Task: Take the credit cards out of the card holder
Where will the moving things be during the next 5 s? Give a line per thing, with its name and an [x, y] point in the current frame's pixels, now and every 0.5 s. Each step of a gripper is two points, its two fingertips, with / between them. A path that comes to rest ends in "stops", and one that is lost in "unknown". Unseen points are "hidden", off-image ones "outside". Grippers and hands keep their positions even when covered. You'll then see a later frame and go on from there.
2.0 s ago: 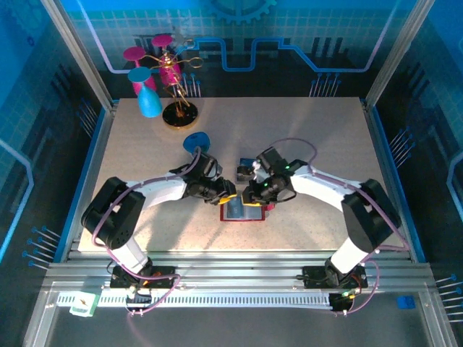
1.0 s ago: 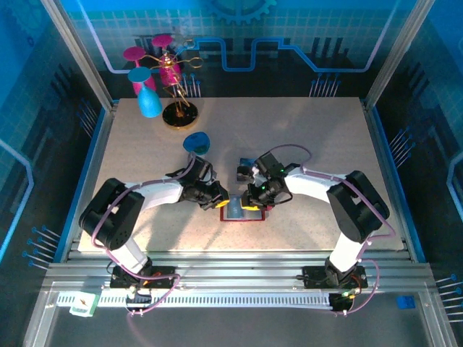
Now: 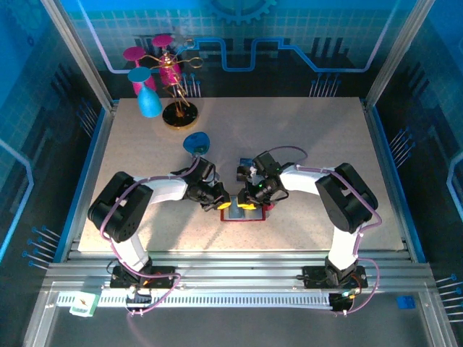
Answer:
blue credit card: [236, 207] [237, 207] [237, 207] [238, 207] [241, 207] [247, 206] [254, 199] [262, 181] [259, 167] [253, 154] [251, 161]
robot's left gripper: [228, 204]/[230, 204] [228, 202]/[231, 200] [228, 211]/[228, 211] [229, 211]/[229, 210] [230, 211]/[230, 211] [230, 211]/[230, 211] [229, 209]/[231, 208] [222, 196]/[225, 194] [211, 194]/[215, 192] stops
robot's right gripper: [239, 205]/[243, 207] [240, 202]/[245, 203] [241, 201]/[246, 203] [242, 205]/[245, 207] [245, 205]/[245, 205] [252, 204]/[252, 205] [259, 198]/[259, 199] [266, 181]/[266, 181] [260, 156]/[260, 156] [254, 152]/[254, 152] [252, 161]/[252, 160]

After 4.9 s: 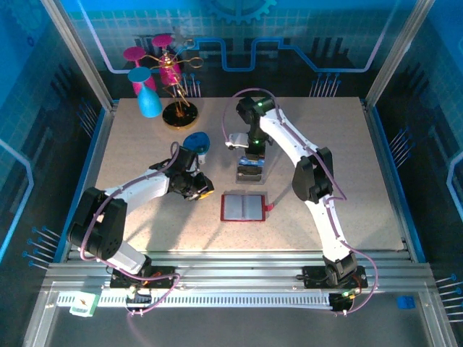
robot's left gripper: [208, 193]/[212, 191] [214, 192]/[217, 190] [228, 199]/[231, 197] [232, 207]/[234, 206] [236, 208]/[238, 207] [237, 207]/[238, 207] [233, 205]/[240, 202] [231, 206]/[240, 202] [237, 205]/[243, 201] [247, 201]/[256, 196] [258, 206]/[267, 201]
robot's right gripper: [252, 160]/[252, 160] [253, 160]/[253, 156] [255, 159]/[258, 153] [257, 172]/[262, 170] [247, 197]/[251, 198] [243, 206]/[245, 207] [246, 209]/[248, 209] [247, 209]/[248, 209] [247, 204]/[251, 205] [271, 189]/[275, 191] [278, 194]/[283, 195]

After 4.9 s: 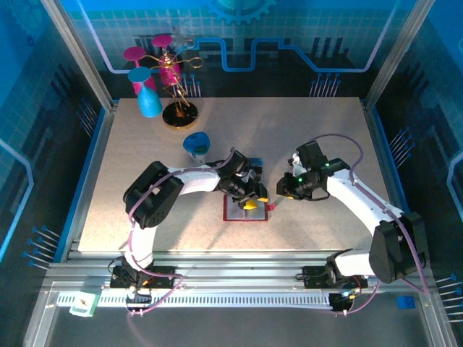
robot's left gripper: [257, 206]/[266, 201] [256, 204]/[265, 198] [235, 205]/[241, 201] [232, 207]/[234, 206] stops
robot's right gripper: [278, 193]/[283, 194] [274, 195]/[278, 197] [252, 199]/[256, 200] [243, 201]/[246, 202] [241, 204]/[245, 205] [243, 205]/[247, 206] [244, 204]/[248, 206] [246, 208]/[250, 209] [247, 207]/[251, 209] stops

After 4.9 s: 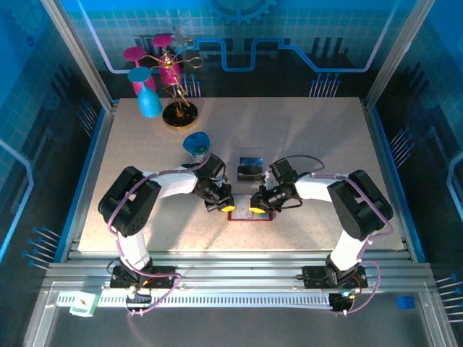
pale pink credit card: [245, 207] [247, 206] [248, 206] [249, 206] [253, 202] [259, 194] [262, 177] [260, 157] [255, 149] [251, 152] [250, 153]
robot's left gripper: [233, 209]/[233, 209] [232, 210]/[232, 210] [238, 207]/[240, 206] [239, 211]/[240, 211] [239, 210]/[239, 210] [235, 208]/[236, 207] [226, 200]/[229, 199] [218, 196]/[221, 195] [215, 194]/[218, 192] stops
robot's right gripper: [250, 208]/[252, 209] [253, 207]/[254, 208] [253, 207]/[254, 208] [253, 207]/[255, 208] [260, 207]/[261, 207] [266, 199]/[266, 199] [269, 180]/[269, 180] [266, 155]/[266, 155] [260, 146]/[260, 146] [255, 151]/[255, 151] [256, 153]/[256, 148]

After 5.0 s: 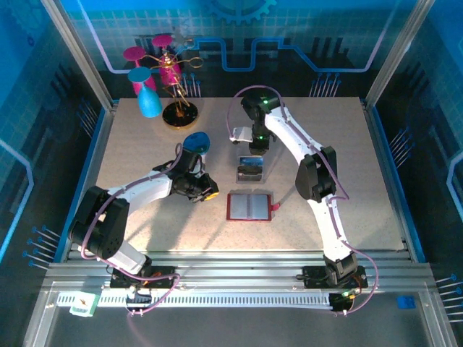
robot's left gripper: [215, 194]/[217, 193] [216, 194]/[218, 193] [215, 196]/[218, 194] [215, 197]/[217, 196] [215, 197]/[217, 196] [215, 197]/[217, 195] [215, 197]/[217, 195] [216, 197]/[219, 195] [225, 199]/[228, 198] [230, 202]/[232, 201] [231, 205]/[232, 204]
robot's right gripper: [256, 154]/[256, 148] [252, 151]/[254, 140] [250, 155]/[251, 144] [249, 158]/[250, 148] [247, 146]/[250, 136] [248, 142]/[251, 130] [247, 146]/[250, 136] [247, 147]/[251, 137] [251, 147]/[257, 139] [249, 171]/[256, 168] [245, 194]/[250, 196]

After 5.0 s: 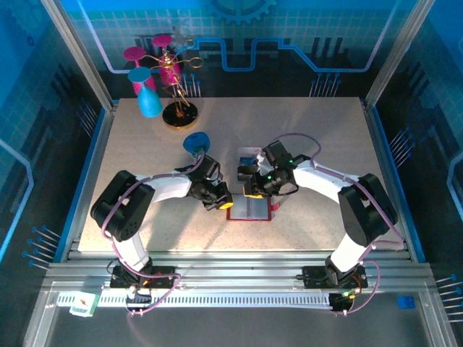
robot's left gripper: [231, 205]/[232, 204] [231, 205]/[232, 205] [230, 207]/[230, 207] [231, 208]/[231, 208] [230, 208]/[231, 208] [230, 206]/[230, 206] [231, 208]/[231, 208] [231, 208]/[231, 208] [229, 208]/[231, 207] [234, 207]/[241, 202] [235, 209]/[241, 206]
robot's right gripper: [245, 194]/[250, 196] [238, 203]/[243, 205] [240, 209]/[245, 210] [243, 209]/[249, 210] [248, 210]/[253, 211] [250, 210]/[253, 212] [243, 204]/[247, 206] [244, 208]/[248, 209] stops

